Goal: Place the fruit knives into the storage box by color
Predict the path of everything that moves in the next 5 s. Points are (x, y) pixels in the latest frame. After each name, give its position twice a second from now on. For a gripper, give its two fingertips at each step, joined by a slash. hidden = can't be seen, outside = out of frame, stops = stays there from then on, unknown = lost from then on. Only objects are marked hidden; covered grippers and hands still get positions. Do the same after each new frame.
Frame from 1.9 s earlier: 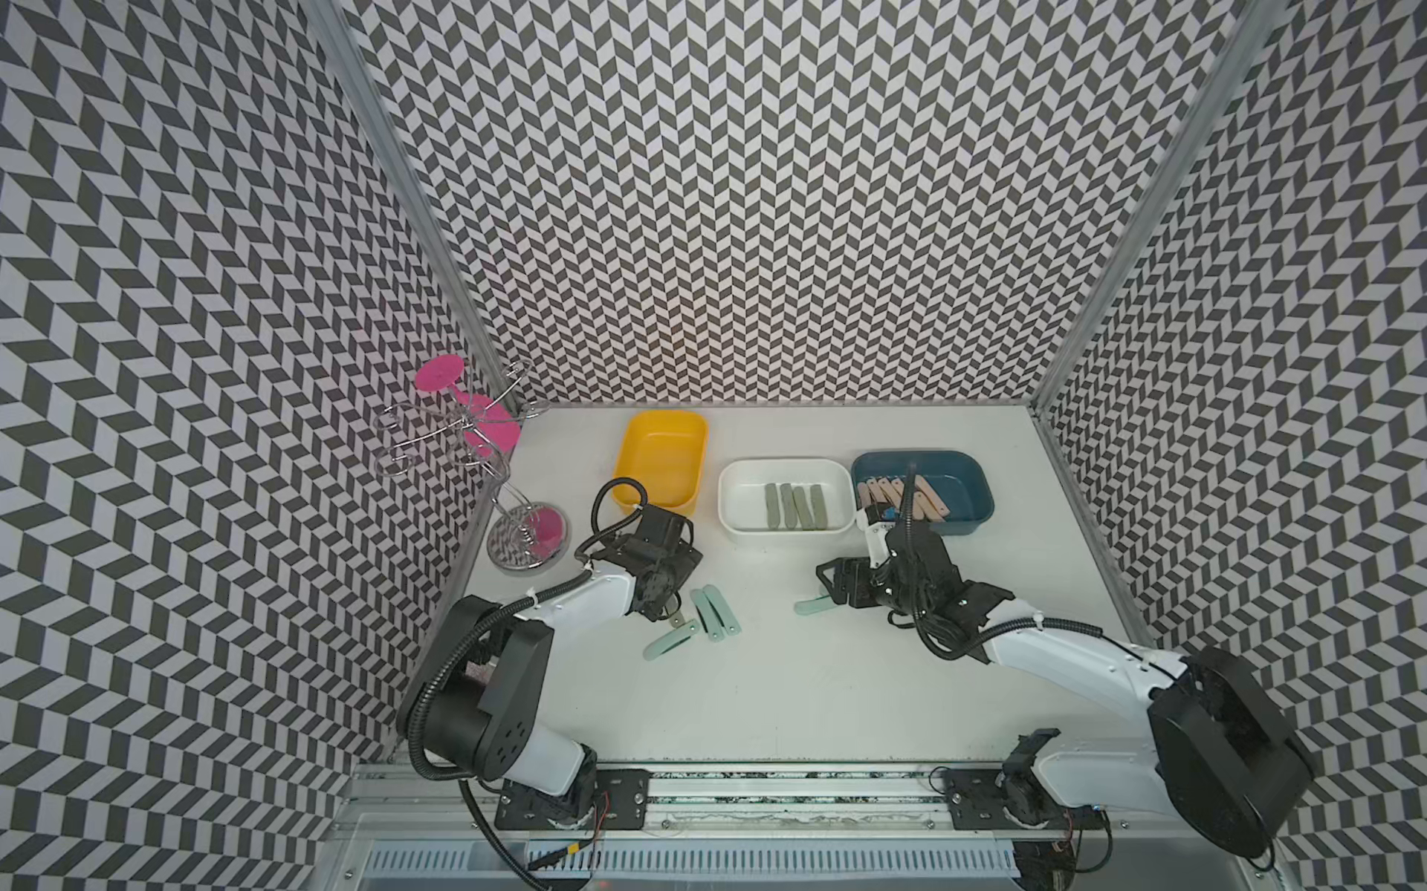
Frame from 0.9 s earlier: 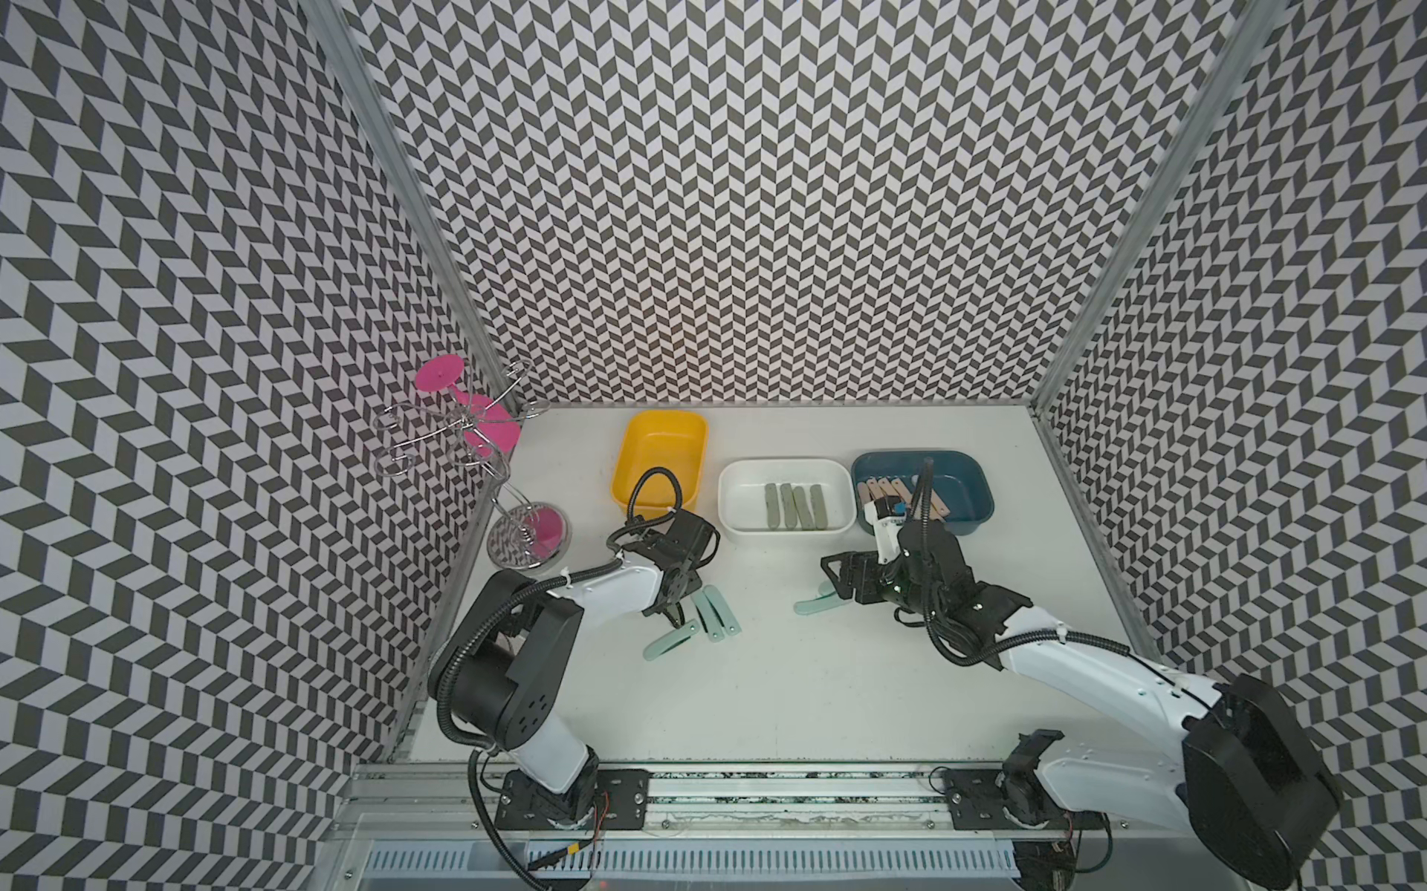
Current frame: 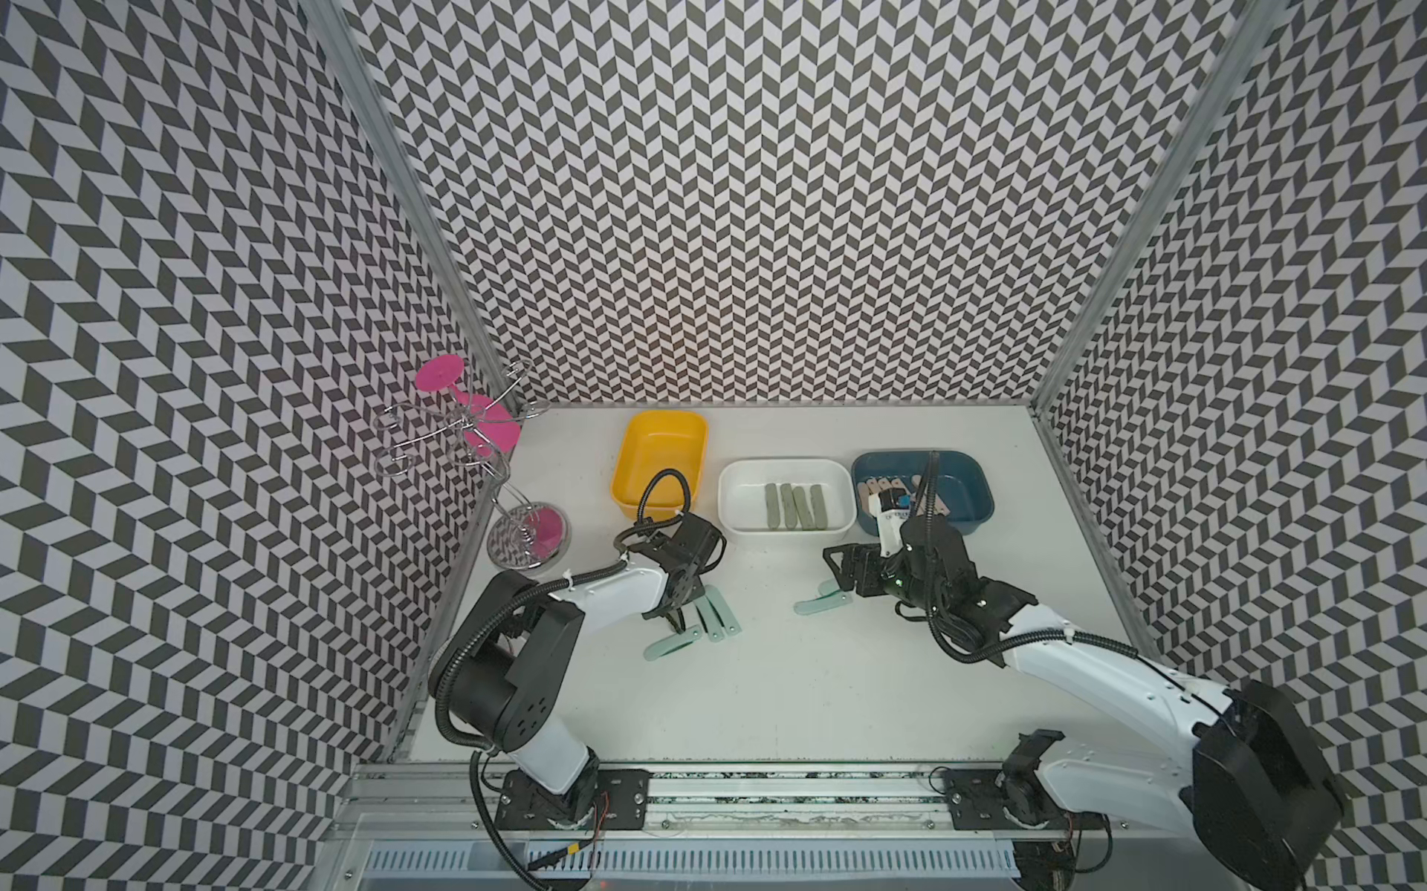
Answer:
olive green fruit knife: (678, 617) hidden (742, 512) (754, 506) (754, 506) (754, 506) (754, 506) (754, 506) (763, 506) (802, 504) (817, 503)
white storage box: (785, 497) (785, 497) (785, 497) (785, 497) (785, 497) (785, 497) (785, 497) (785, 497) (796, 497) (837, 495) (852, 495)
dark blue storage box: (923, 490) (923, 490) (923, 490) (923, 490) (923, 490) (923, 490) (923, 490) (923, 490) (932, 490) (971, 488) (988, 488)
left gripper: (678, 624)/(687, 615) (690, 550)/(699, 543) (745, 510)/(756, 503) (756, 512)/(765, 508) (749, 512)/(763, 508) (749, 510)/(774, 495) (763, 479)/(760, 446) (765, 499)/(765, 468) (785, 510)/(785, 479) (822, 508)/(822, 477) (827, 501)/(827, 467)
right gripper: (823, 550)/(843, 588) (821, 546)/(841, 584) (823, 546)/(843, 584) (838, 550)/(858, 590) (841, 550)/(861, 590) (841, 550)/(861, 590) (845, 537)/(863, 577) (863, 521)/(881, 559) (870, 519)/(887, 559) stops

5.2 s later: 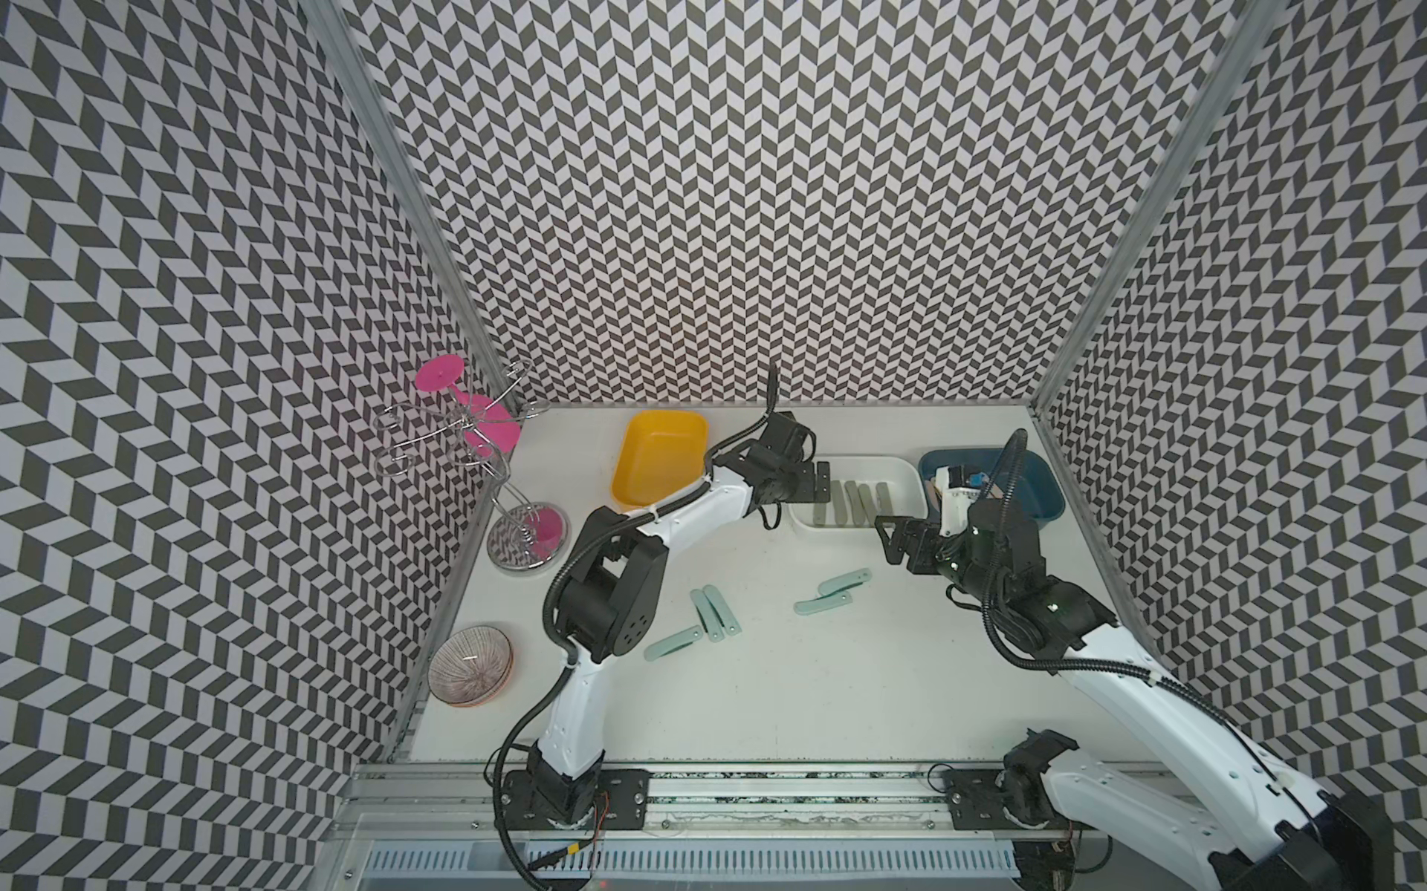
yellow storage box: (662, 461) (662, 462) (668, 479) (694, 501) (699, 508) (690, 511) (681, 514) (688, 506) (707, 495) (718, 490) (718, 490)
left gripper: (827, 499)/(827, 463) (746, 477)/(744, 442) (746, 507)/(744, 473) (775, 485)/(768, 452) (746, 486)/(739, 452) (719, 501)/(714, 468) (750, 500)/(741, 469) (790, 485)/(780, 454) (806, 461)/(790, 434) (812, 450)/(792, 425) (785, 461)/(768, 433)
right gripper: (874, 521)/(890, 561) (872, 527)/(887, 568) (870, 531)/(886, 572) (870, 532)/(885, 572) (850, 539)/(868, 578) (828, 546)/(851, 584) (825, 548)/(850, 586) (845, 548)/(871, 590) (854, 558)/(876, 600) stops

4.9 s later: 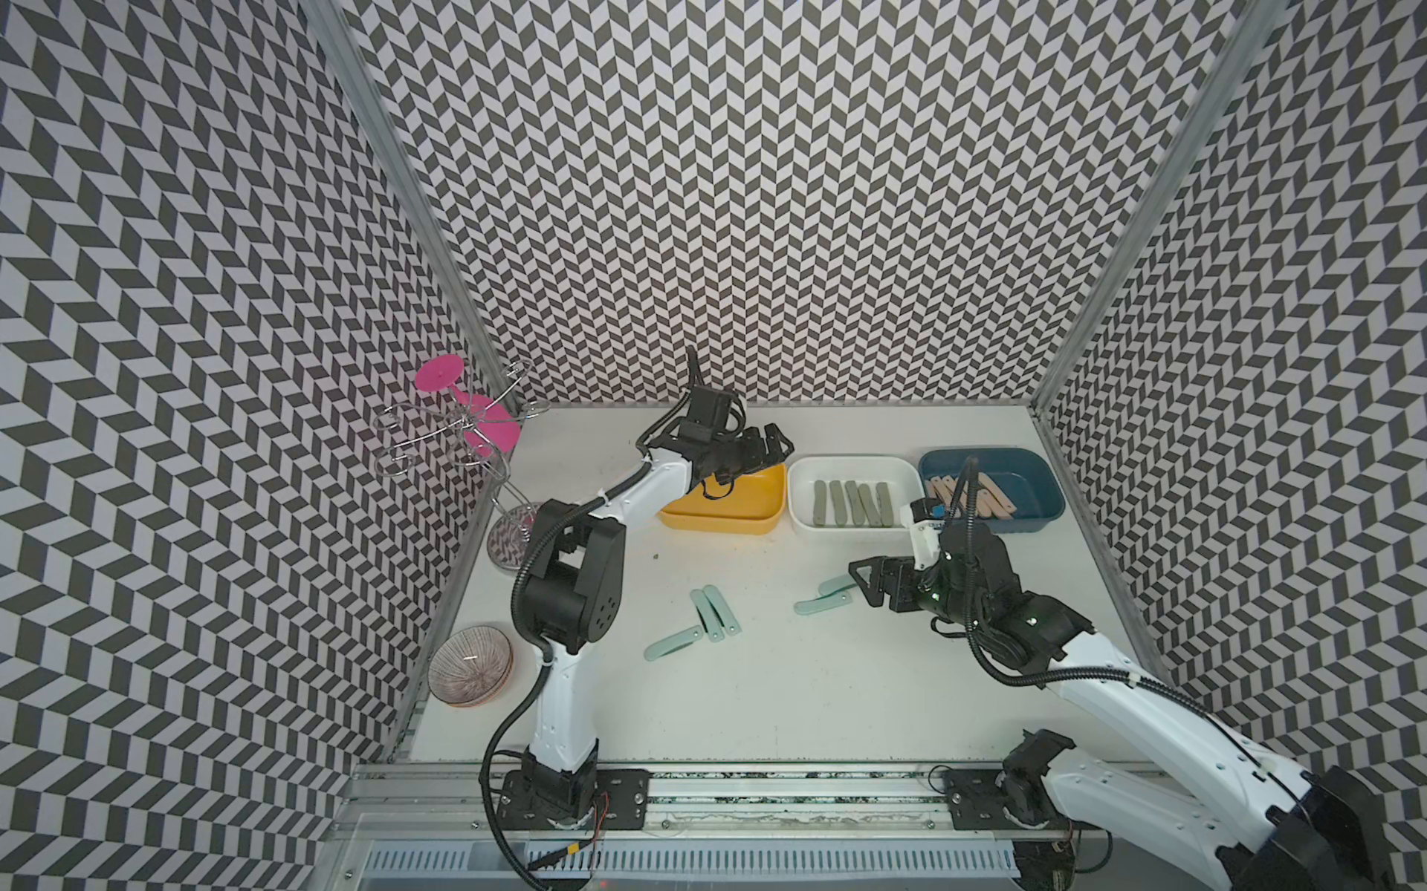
left gripper: (794, 450)/(774, 423) (751, 503)/(747, 470) (742, 506)/(735, 471) (721, 524)/(709, 490) (688, 572)/(674, 537) (674, 561)/(658, 527) (676, 559)/(660, 526) stops
right gripper: (849, 564)/(872, 606) (841, 561)/(865, 601) (835, 562)/(860, 602) (804, 590)/(832, 626) (747, 640)/(776, 670) (725, 632)/(749, 664) (717, 619)/(737, 652) (713, 608)/(734, 639) (716, 600)/(729, 623) (717, 599)/(728, 617) (722, 581)/(732, 600)

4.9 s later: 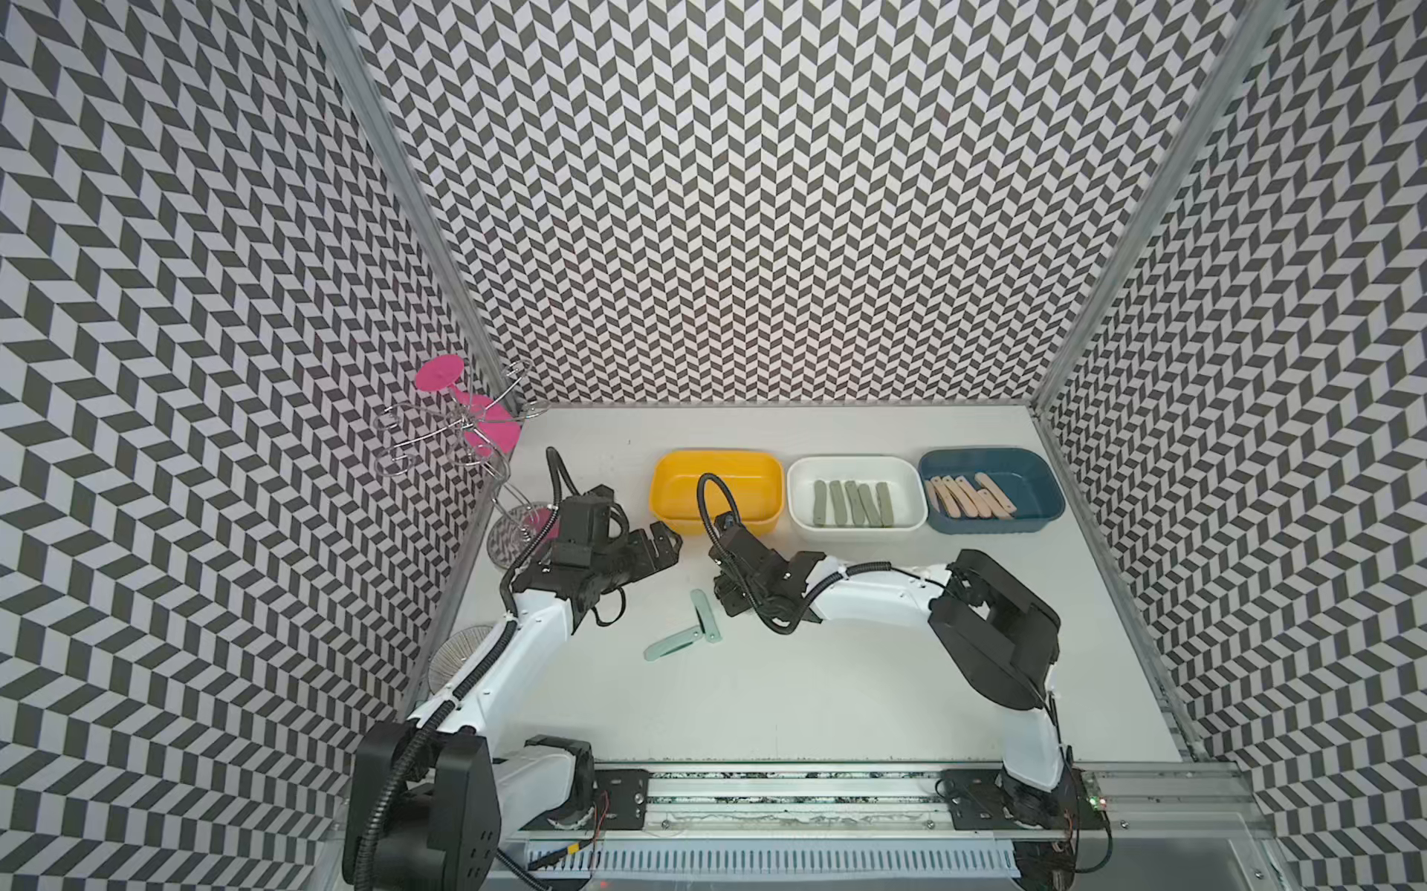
mint green fruit knife: (727, 597) (733, 552) (738, 508) (742, 493) stops
left gripper: (682, 552)/(662, 521) (675, 538)/(655, 507) (667, 523)/(647, 493) (664, 516)/(644, 487) (664, 515)/(644, 486) (664, 519)/(642, 490) (682, 544)/(662, 512) (730, 612)/(725, 575) (734, 617)/(736, 586) (740, 620)/(745, 598) (744, 620)/(749, 606)
right gripper: (720, 590)/(731, 610) (727, 544)/(736, 561) (733, 497)/(741, 512) (736, 483)/(743, 496) (736, 490)/(745, 503) (732, 484)/(743, 508) (722, 457)/(731, 486) (768, 526)/(786, 557) (803, 552)/(822, 589) stops

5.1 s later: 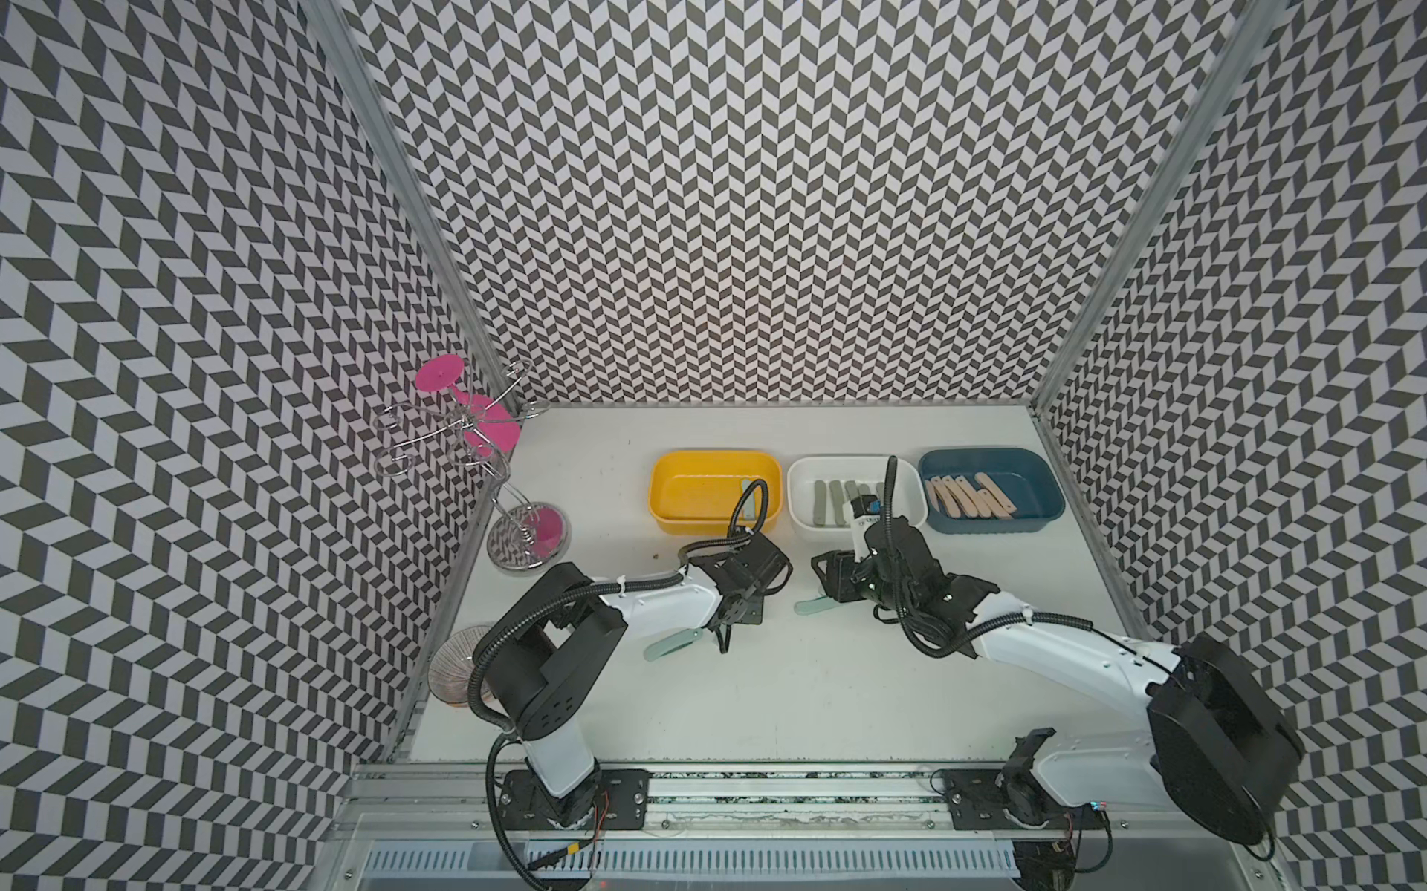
mint green fruit knife: hidden (731, 610) (722, 529) (727, 493) stops
left gripper: (745, 619)/(749, 608) (736, 610)/(742, 604) (717, 529)/(728, 525) (723, 495)/(734, 491) (724, 504)/(737, 497) (722, 506)/(735, 498) (720, 507)/(742, 494) (720, 506)/(749, 486) (758, 452)/(752, 416) (778, 537)/(780, 500) (816, 642)/(829, 604)
right gripper: (809, 557)/(830, 595) (809, 559)/(830, 597) (810, 563)/(831, 600) (814, 574)/(839, 613) (821, 571)/(848, 614) (823, 575)/(849, 617) (823, 574)/(849, 617) (823, 572)/(849, 617) (824, 567)/(848, 612) (847, 555)/(865, 601) (872, 553)/(888, 595)

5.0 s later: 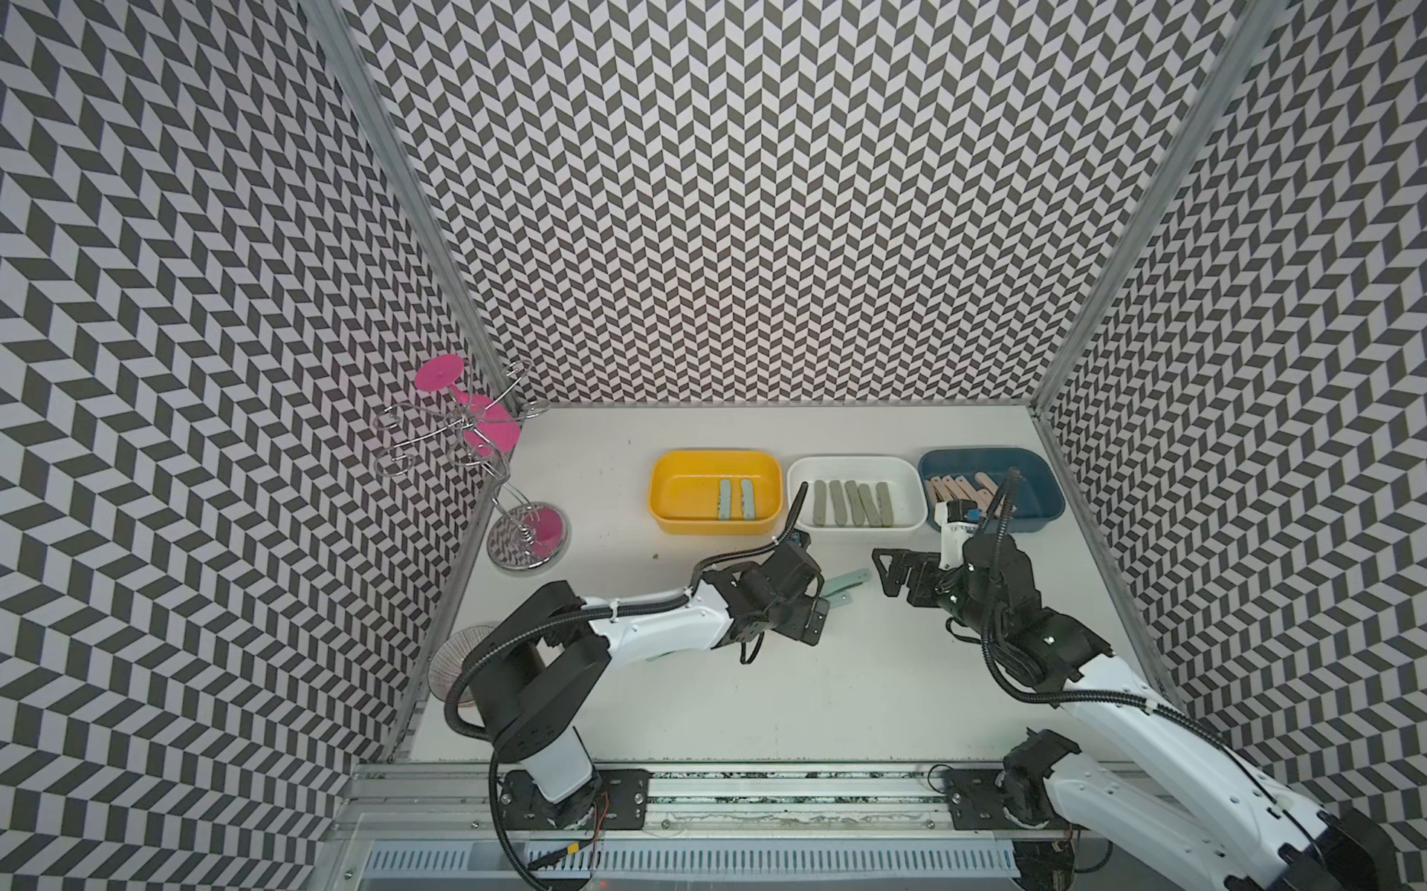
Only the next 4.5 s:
mint green fruit knife: (823, 604) hidden hidden hidden hidden hidden hidden hidden hidden (709, 497)
left gripper: (814, 642)/(827, 604) (841, 642)/(859, 606) (843, 653)/(863, 619) (845, 663)/(862, 630) (843, 648)/(851, 631) (835, 651)/(842, 640) (792, 641)/(799, 633) (748, 565)/(757, 559) (705, 497)/(716, 492) (705, 503)/(718, 497)
right gripper: (872, 552)/(887, 595) (874, 554)/(889, 597) (872, 553)/(888, 595) (872, 552)/(887, 595) (872, 552)/(887, 595) (872, 552)/(887, 592) (869, 548)/(885, 589) (856, 547)/(875, 586) (834, 544)/(861, 581) (827, 548)/(858, 586)

